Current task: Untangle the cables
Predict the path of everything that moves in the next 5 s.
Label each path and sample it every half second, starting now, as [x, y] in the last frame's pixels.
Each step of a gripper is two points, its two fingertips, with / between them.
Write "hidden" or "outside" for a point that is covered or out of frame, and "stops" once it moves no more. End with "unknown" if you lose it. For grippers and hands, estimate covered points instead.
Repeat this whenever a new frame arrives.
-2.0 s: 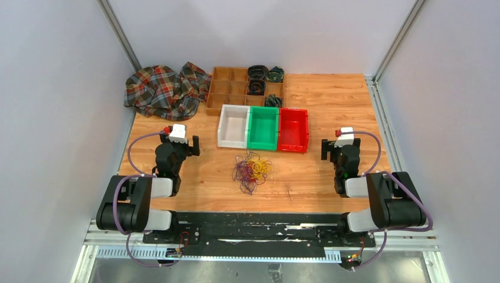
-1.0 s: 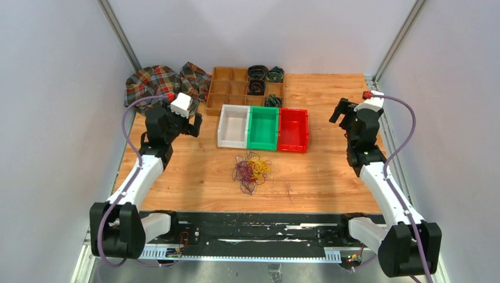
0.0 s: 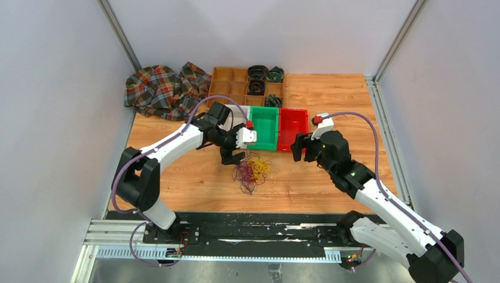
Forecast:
purple cable: [246, 170] [246, 170] [247, 170] [241, 165] [232, 161] [232, 162] [228, 163] [227, 156] [226, 150] [223, 141] [221, 138]
purple cable: [249, 174] [249, 174] [250, 174] [245, 171] [236, 170] [236, 170] [231, 173] [230, 171] [230, 168] [231, 166] [233, 162]
yellow cable: [259, 168] [259, 168] [260, 168] [256, 168] [245, 171] [246, 173] [243, 179] [242, 179] [241, 180] [242, 180] [250, 181]
red cable: [248, 174] [248, 174] [249, 174] [247, 174] [239, 173] [239, 175] [235, 180] [235, 181] [235, 181] [237, 182] [244, 183]
dark purple cable: [249, 177] [249, 177] [250, 177] [246, 175] [237, 174] [237, 175] [234, 177] [233, 177] [233, 177] [235, 176] [241, 175]
robot's left gripper: [241, 145]/[241, 164] [245, 154]/[244, 164] [245, 157]/[245, 157] [238, 143]/[238, 143] [234, 137]/[234, 137] [235, 138]/[235, 139] [239, 130]/[239, 130] [236, 117]/[236, 117] [228, 106]/[228, 106] [196, 75]/[196, 75] [205, 80]/[205, 80]
robot's right gripper: [292, 146]/[309, 141] [294, 146]/[303, 143] [285, 149]/[304, 143] [264, 157]/[282, 145] [244, 160]/[262, 146] [231, 148]/[251, 136] [224, 151]/[243, 141] [219, 150]/[239, 141] [224, 156]/[242, 147] [249, 167]/[267, 159] [259, 157]/[280, 149]

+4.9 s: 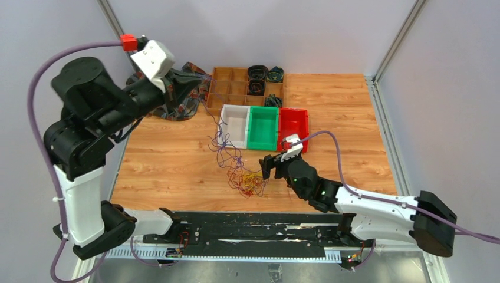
purple cable: [221, 137] [222, 142] [221, 144] [218, 149] [218, 151] [220, 146] [220, 140] [221, 138] [222, 131] [222, 123] [184, 77]
purple cable: [234, 162] [232, 164] [231, 166] [229, 172] [228, 174] [229, 172] [230, 167] [232, 167] [235, 162] [242, 159] [251, 161]
dark purple cable: [241, 175] [239, 176] [238, 178] [238, 181] [237, 181] [237, 182] [239, 181] [240, 181] [242, 181] [249, 179] [256, 177]
robot's left gripper: [200, 77]/[201, 77] [213, 90]/[213, 90] [215, 98]/[216, 98] [217, 101]/[217, 101] [219, 99]/[219, 99] [215, 94]/[215, 94] [210, 87]/[210, 87] [211, 93]/[211, 93] [206, 89]/[206, 89] [196, 71]/[196, 72] [158, 32]/[159, 32]
robot's right gripper: [260, 159]/[280, 152] [236, 137]/[255, 123] [215, 134]/[233, 116] [210, 148]/[225, 129] [202, 152]/[217, 135] [221, 162]/[237, 149] [231, 152]/[251, 137] [208, 145]/[226, 126] [211, 152]/[221, 141] [241, 170]/[244, 168] [264, 175]/[264, 175]

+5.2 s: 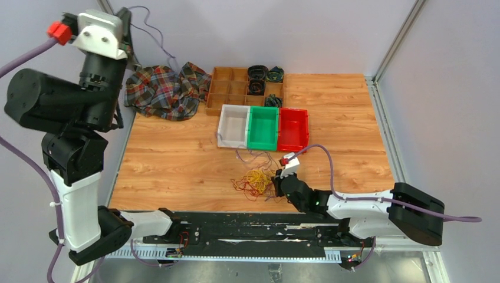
purple cable: [168, 59] [146, 63] [224, 98] [237, 115] [239, 120] [256, 85] [265, 114] [264, 127] [263, 128] stops
purple cable: [254, 162] [258, 173] stops
robot's left gripper: [128, 9]/[128, 9] [105, 5]/[105, 5] [205, 59]/[205, 59] [236, 79]/[236, 79] [237, 85]/[237, 85] [254, 63]/[254, 63] [267, 81]/[267, 81] [259, 94]/[259, 94] [262, 109]/[262, 110] [259, 101]/[269, 119] [246, 138]/[249, 158]
robot's right gripper: [272, 177]/[273, 177] [275, 177]/[281, 175] [263, 156]/[274, 150] [272, 148]/[282, 145] [277, 146]/[288, 144] [284, 143]/[294, 141] [293, 139]/[303, 138] [295, 140]/[305, 140] [294, 141]/[305, 141] [294, 143]/[305, 143] [291, 145]/[303, 145]

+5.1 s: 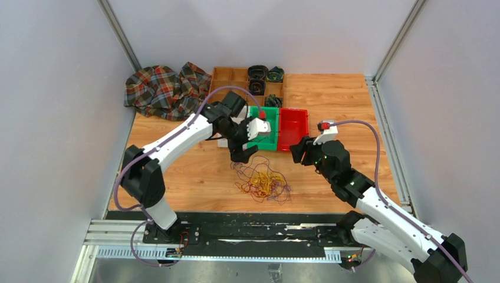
purple cable: [260, 175] [260, 175] [260, 175] [258, 170] [251, 160] [242, 148] [236, 127] [220, 103] [174, 89] [131, 83] [185, 87]
yellow cable: [264, 184] [264, 184] [264, 184] [263, 184] [262, 183] [261, 182] [260, 181] [254, 180] stops
dark purple cable: [260, 181] [260, 181] [260, 181] [261, 180] [262, 180] [257, 179] [251, 178] [244, 176] stops
robot's left gripper: [246, 143]/[248, 162] [263, 149]/[260, 167] [264, 160]/[264, 163] [255, 145]/[255, 145] [241, 125]/[241, 125] [234, 119]/[234, 119] [220, 79]/[220, 79] [199, 45]/[199, 45] [112, 10]/[112, 10] outside [159, 18]/[159, 18]
robot's right gripper: [291, 146]/[302, 145] [291, 148]/[302, 147] [293, 149]/[303, 148] [287, 149]/[302, 147] [256, 152]/[271, 141] [245, 145]/[257, 137] [250, 154]/[260, 148] [245, 161]/[255, 156] [246, 171]/[258, 165] [251, 177]/[263, 172] [255, 166]/[269, 160]

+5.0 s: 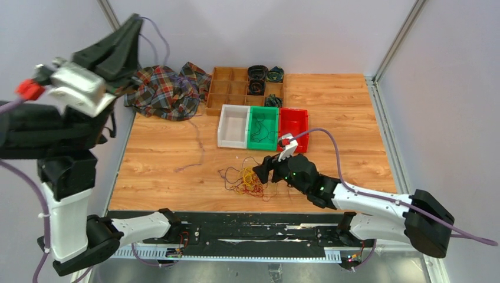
purple cable: [180, 88] [238, 84] [257, 90] [264, 92] [262, 111] [263, 122] [263, 129] [262, 130] [258, 129] stops
robot's left gripper: [143, 14]/[143, 14] [227, 27]/[227, 27] [257, 32]/[257, 32] [264, 29]/[264, 29] [265, 49]/[265, 49] [267, 86]/[267, 86] [267, 106]/[267, 107] [252, 115]/[253, 115] [246, 100]/[246, 100] [240, 102]/[240, 102] [244, 98]/[244, 98]
robot's right gripper: [254, 168]/[268, 161] [266, 146]/[281, 142] [283, 140]/[299, 139] [288, 145]/[303, 145] [293, 146]/[308, 146] [294, 146]/[309, 146] [297, 146]/[312, 146] [295, 143]/[311, 144] [283, 124]/[296, 125] [270, 118]/[276, 118] [262, 126]/[265, 126]

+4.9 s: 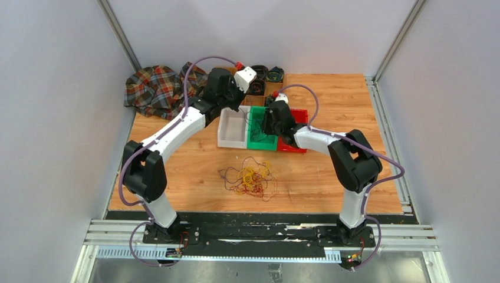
robot's left gripper: [244, 98]/[244, 98] [249, 101]/[249, 101] [262, 111]/[262, 111] [264, 117]/[264, 117] [262, 104]/[270, 118] [252, 105]/[260, 125] [263, 156]/[261, 173] [271, 157]/[265, 167] [267, 164]/[267, 165] [263, 150]/[263, 150] [258, 144]/[258, 145]
robot's right gripper: [262, 126]/[265, 126] [259, 124]/[268, 124] [283, 134]/[292, 135] [295, 132]/[305, 133] [299, 133]/[309, 135] [301, 134]/[311, 135] [298, 143]/[307, 144] [300, 144]/[308, 144] [301, 143]/[309, 144] [295, 143]/[306, 143] [268, 153]/[280, 148]

